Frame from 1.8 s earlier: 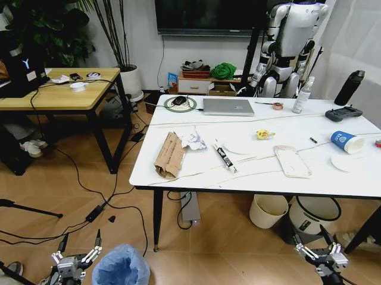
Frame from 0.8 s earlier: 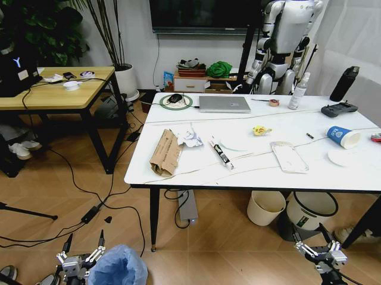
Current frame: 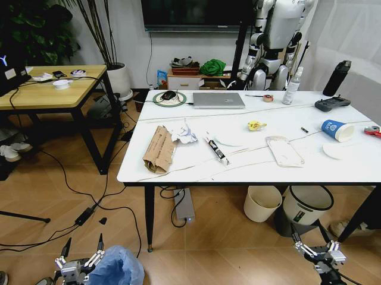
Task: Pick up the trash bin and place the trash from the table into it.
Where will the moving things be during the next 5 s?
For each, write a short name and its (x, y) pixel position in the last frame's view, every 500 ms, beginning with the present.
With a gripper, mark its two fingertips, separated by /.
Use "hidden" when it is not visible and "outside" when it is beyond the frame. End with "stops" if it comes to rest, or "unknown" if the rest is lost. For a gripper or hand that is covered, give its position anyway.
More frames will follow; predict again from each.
trash bin with blue liner: (115, 273) (114, 271) (112, 270) (109, 269) (107, 268) (106, 268) (104, 267) (103, 266) (102, 266) (104, 268) (108, 270)
long black and white wrapper: (217, 149) (217, 145) (218, 141) (219, 136) (220, 132) (220, 127) (221, 123) (222, 119) stops
brown cardboard piece: (160, 149) (160, 145) (159, 140) (158, 136) (157, 131) (156, 126) (156, 121) (155, 118) stops
crumpled white paper: (183, 132) (183, 129) (183, 124) (183, 120) (183, 115) (183, 110) (183, 105) (183, 102) stops
pale blue face mask: (229, 140) (230, 136) (231, 132) (232, 127) (233, 123) (234, 119) (235, 114) (235, 111) stops
robot's left gripper: (72, 240)/(100, 235) (74, 239)/(101, 235) (78, 239)/(105, 236) (73, 252)/(100, 247) (69, 261)/(97, 256) (69, 266)/(96, 260) (67, 270)/(94, 264) (54, 284)/(81, 276) (59, 282)/(84, 274) (73, 282)/(89, 277) (80, 284)/(82, 283)
robot's right gripper: (318, 225)/(294, 226) (318, 224)/(294, 226) (318, 222)/(294, 224) (311, 224)/(288, 225) (308, 224)/(286, 225) (307, 225)/(285, 225) (308, 225)/(285, 226) (302, 228)/(280, 227) (301, 232)/(279, 231) stops

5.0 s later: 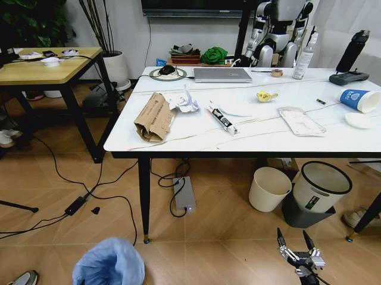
trash bin with blue liner: (108, 270) (117, 264) (126, 257) (134, 253) (139, 255) (141, 255) (142, 254) (144, 254) (145, 253) (153, 252) (158, 253)
long black and white wrapper: (222, 118) (222, 120) (221, 121) (221, 123) (220, 129) (220, 133) (219, 138) (218, 142) (217, 147) (216, 150) (215, 154)
brown cardboard piece: (155, 117) (155, 118) (155, 120) (156, 122) (157, 127) (158, 133) (158, 137) (159, 142) (160, 146) (160, 150) (161, 154)
crumpled white paper: (183, 101) (183, 102) (183, 103) (183, 106) (183, 111) (183, 116) (183, 121) (183, 125) (183, 130) (183, 134) (183, 137)
pale blue face mask: (236, 110) (235, 111) (235, 113) (234, 115) (233, 120) (232, 124) (231, 128) (230, 133) (230, 137) (229, 141) (228, 145)
robot's left gripper: (80, 284)/(82, 283) (82, 274)/(82, 274) (89, 266)/(89, 266) (104, 259)/(104, 259) (111, 263)/(111, 263) (111, 260)/(111, 260) (112, 259)/(112, 259) (114, 258)/(114, 258) (114, 256)/(114, 256) (123, 254)/(123, 254) (130, 251)/(130, 251)

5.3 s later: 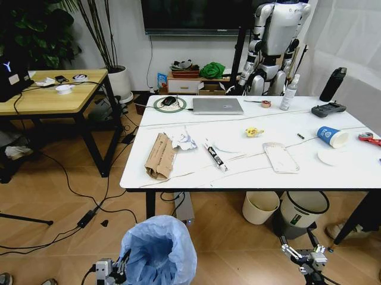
trash bin with blue liner: (159, 253) (156, 254) (154, 254) (153, 254) (151, 254) (147, 253) (144, 258) (141, 259) (139, 256) (137, 254) (135, 254)
long black and white wrapper: (215, 156) (214, 159) (214, 162) (213, 165) (213, 167) stops
brown cardboard piece: (161, 156) (161, 160) (162, 163) (163, 166) stops
crumpled white paper: (183, 140) (183, 143) (184, 146) (184, 149) (184, 153) stops
pale blue face mask: (227, 147) (227, 150) (226, 152) (226, 155) stops
robot's left gripper: (128, 251)/(128, 251) (125, 253)/(125, 253) (124, 252)/(124, 252) (121, 259)/(121, 259) (121, 256)/(121, 256) (117, 253)/(117, 253) (111, 266)/(111, 266) (107, 270)/(107, 270) (110, 254)/(110, 254) (107, 257)/(107, 257) (102, 261)/(102, 261)
robot's right gripper: (305, 230)/(282, 230) (304, 229)/(280, 230) (307, 231)/(283, 232) (310, 228)/(286, 229) (308, 232)/(284, 233) (312, 234)/(288, 233) (338, 202)/(310, 200) (297, 174)/(273, 173) (255, 175)/(236, 178) (231, 169)/(214, 172) (226, 174)/(212, 177)

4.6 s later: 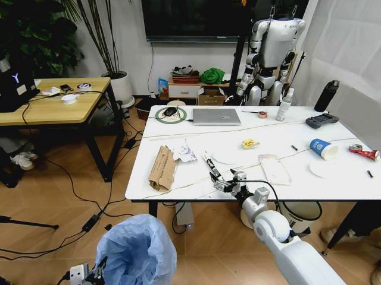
trash bin with blue liner: (136, 254) (135, 254) (133, 254) (141, 253) (152, 251) (152, 249) (152, 247) stops
long black and white wrapper: (213, 167) (215, 167) (217, 167) (213, 165) (185, 173) (157, 190) (150, 202) (143, 215) (140, 236) (141, 258) (140, 261)
robot's left gripper: (105, 258)/(105, 258) (102, 261)/(102, 261) (101, 259)/(101, 259) (106, 257)/(106, 257) (128, 249)/(128, 249) (121, 237)/(122, 237) (120, 226)/(120, 226) (124, 231)/(124, 231) (124, 231)/(124, 231) (123, 235)/(123, 235) (124, 237)/(124, 237)
robot's right gripper: (230, 170)/(212, 174) (226, 175)/(213, 178) (227, 178)/(224, 178) (234, 174)/(234, 174) (195, 185)/(195, 185) (171, 212)/(171, 212) (155, 226)/(155, 227) (154, 234)/(154, 234) (161, 230)/(152, 239) (207, 180)/(188, 190) (250, 170)/(228, 174)

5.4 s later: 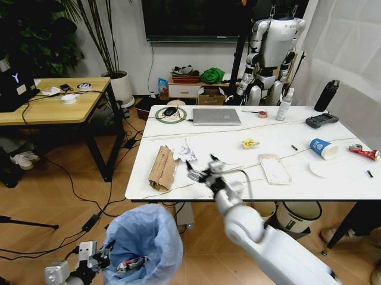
long black and white wrapper: (131, 264) (128, 263) (126, 261) (128, 261) (131, 259) (133, 255) (132, 252) (133, 252) (132, 253) (133, 254) (134, 256)
brown cardboard piece: (163, 169) (163, 169) (163, 169) (166, 165) (166, 157) (149, 171) (123, 204) (122, 215) (124, 224) (127, 230) (131, 235)
robot's left gripper: (113, 242)/(113, 242) (107, 240)/(107, 240) (107, 239)/(107, 239) (108, 240)/(108, 240) (112, 236)/(112, 236) (111, 232)/(111, 232) (111, 230)/(111, 230) (113, 231)/(113, 231) (112, 230)/(112, 230) (113, 235)/(113, 235) (114, 236)/(114, 236)
robot's right gripper: (208, 155)/(187, 160) (172, 163)/(150, 168) (168, 177)/(149, 183) (167, 172)/(159, 175) (171, 165)/(171, 165) (163, 196)/(163, 196) (138, 226)/(138, 226) (146, 222)/(139, 227) (167, 208)/(149, 223) (185, 186)/(162, 200) (205, 153)/(185, 156)

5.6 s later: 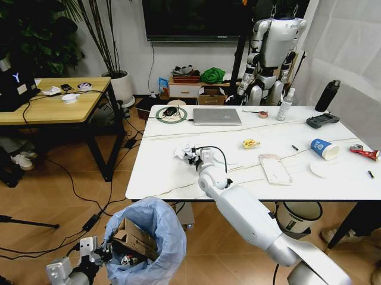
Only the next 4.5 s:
crumpled white paper: (186, 152) (185, 153) (166, 175) (144, 201) (130, 226) (150, 239) stops
pale blue face mask: (226, 158) (226, 158) (226, 158) (226, 158) (226, 158) (226, 158) (226, 158) (225, 157) (222, 154) (215, 151)
robot's right gripper: (202, 152)/(186, 154) (197, 155)/(191, 156) (180, 149)/(179, 149) (130, 198)/(130, 198) (145, 212)/(141, 216) (185, 152)/(168, 160) (238, 151)/(221, 153) (236, 158)/(221, 160) (229, 158)/(223, 159) (194, 161)/(194, 161)

